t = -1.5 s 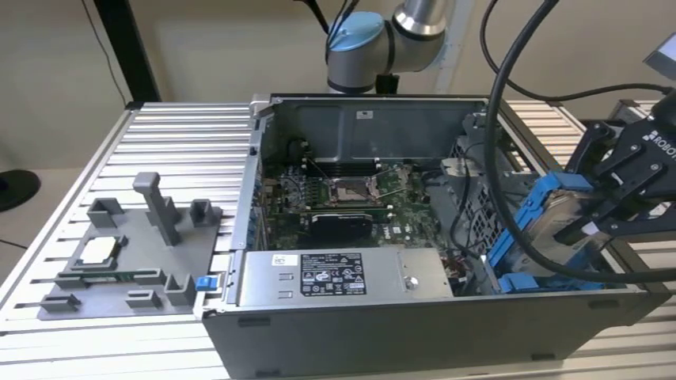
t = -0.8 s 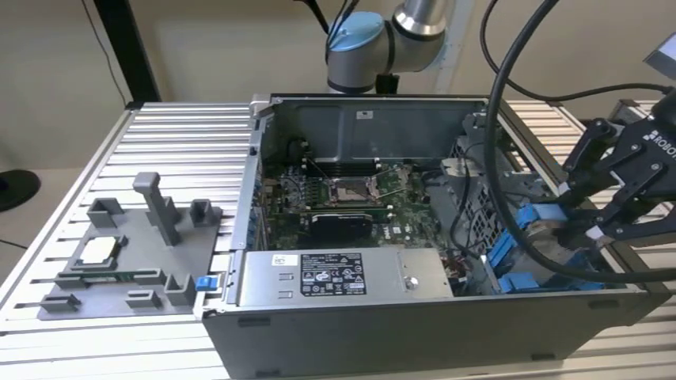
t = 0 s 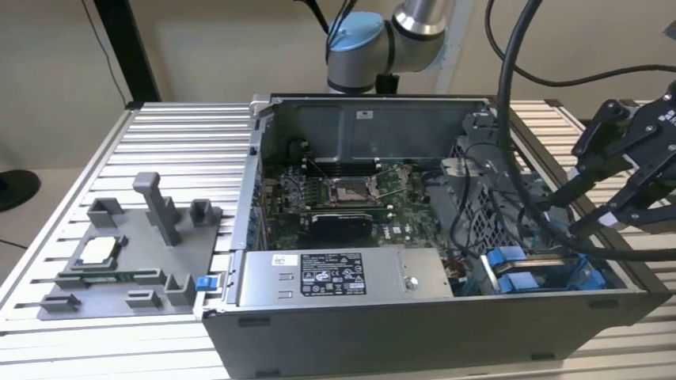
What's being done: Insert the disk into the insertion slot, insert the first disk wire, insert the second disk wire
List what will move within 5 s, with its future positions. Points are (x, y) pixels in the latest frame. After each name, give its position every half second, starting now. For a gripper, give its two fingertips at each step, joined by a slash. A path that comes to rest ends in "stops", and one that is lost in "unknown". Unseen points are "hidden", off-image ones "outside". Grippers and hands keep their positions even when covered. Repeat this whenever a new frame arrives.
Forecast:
gripper: (555, 179)/(604, 246) (559, 173)/(608, 240) (557, 170)/(604, 235) (545, 168)/(589, 231) (534, 167)/(576, 229) (529, 169)/(570, 231) (530, 171)/(571, 234) (538, 171)/(581, 233) (534, 171)/(575, 233) (533, 170)/(574, 230) (530, 169)/(570, 229)

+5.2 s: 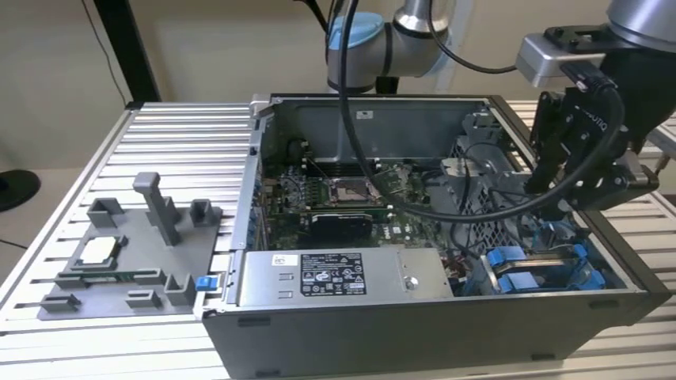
gripper: (529, 168)/(568, 228) (531, 167)/(570, 226) (528, 166)/(566, 225) (524, 165)/(562, 223) (538, 199)/(538, 199) (538, 199)/(538, 199) (543, 207)/(543, 207) (551, 226)/(551, 226) (551, 234)/(551, 234) (551, 239)/(551, 239) (565, 241)/(565, 241)

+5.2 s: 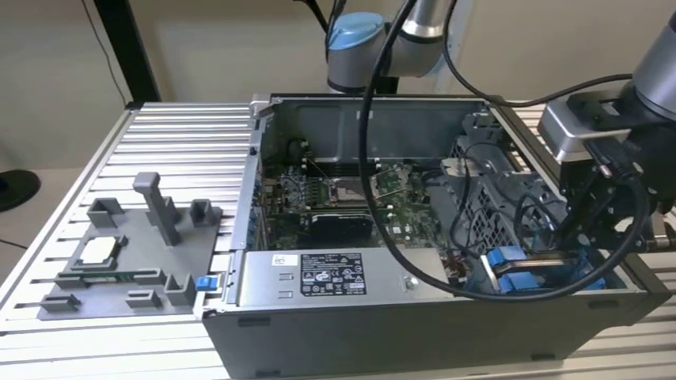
gripper: (568, 240)/(568, 240) (565, 236)/(565, 236) (563, 241)/(563, 241) (561, 241)/(561, 241) (560, 241)/(560, 241) (557, 242)/(557, 242) (557, 243)/(557, 243) (557, 245)/(557, 245) (558, 247)/(558, 247) (555, 251)/(555, 251) (545, 212)/(581, 280)

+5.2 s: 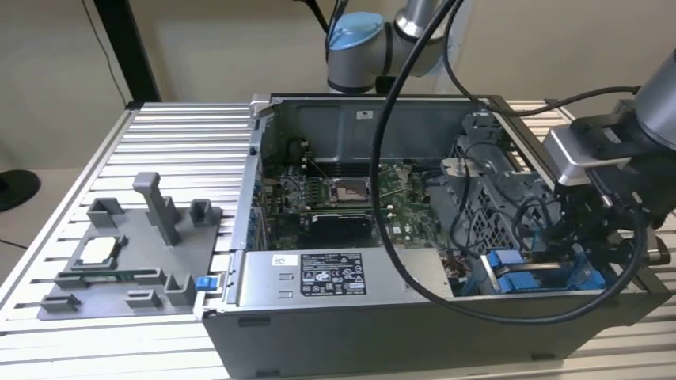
gripper: (549, 207)/(587, 275) (559, 194)/(600, 264) (576, 192)/(619, 261) (582, 191)/(625, 259) (577, 191)/(618, 258) (586, 230)/(586, 230) (593, 222)/(593, 222) (585, 221)/(585, 221) (566, 224)/(566, 224) (553, 227)/(553, 227) (561, 229)/(561, 229)

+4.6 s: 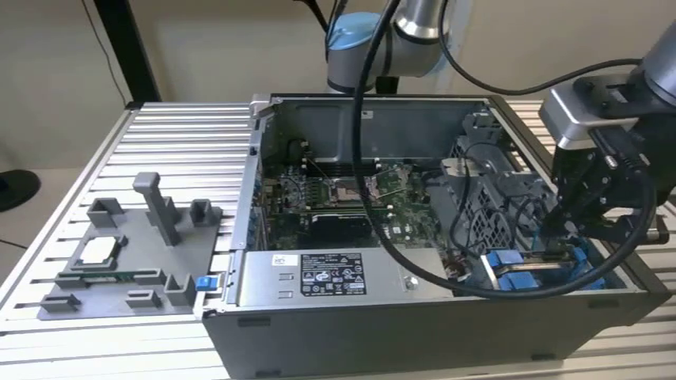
gripper: (554, 228)/(554, 228) (560, 229)/(560, 229) (554, 231)/(554, 231) (551, 234)/(551, 234) (549, 236)/(549, 236) (550, 241)/(550, 241) (550, 244)/(550, 244) (550, 246)/(550, 246) (548, 245)/(548, 245) (545, 249)/(545, 249) (544, 250)/(544, 250)

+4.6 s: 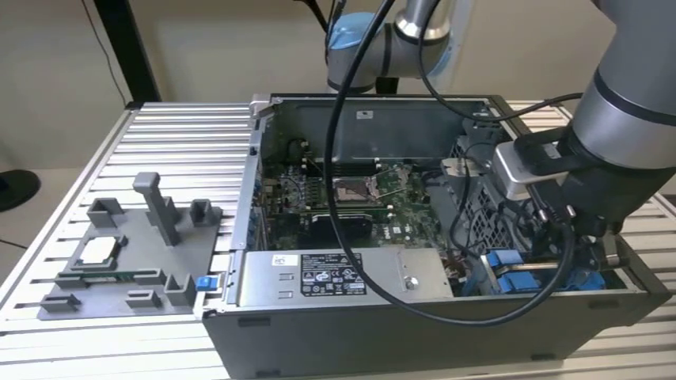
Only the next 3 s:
gripper: (544, 250)/(544, 250) (544, 249)/(544, 249) (539, 201)/(576, 269) (548, 186)/(589, 256) stops

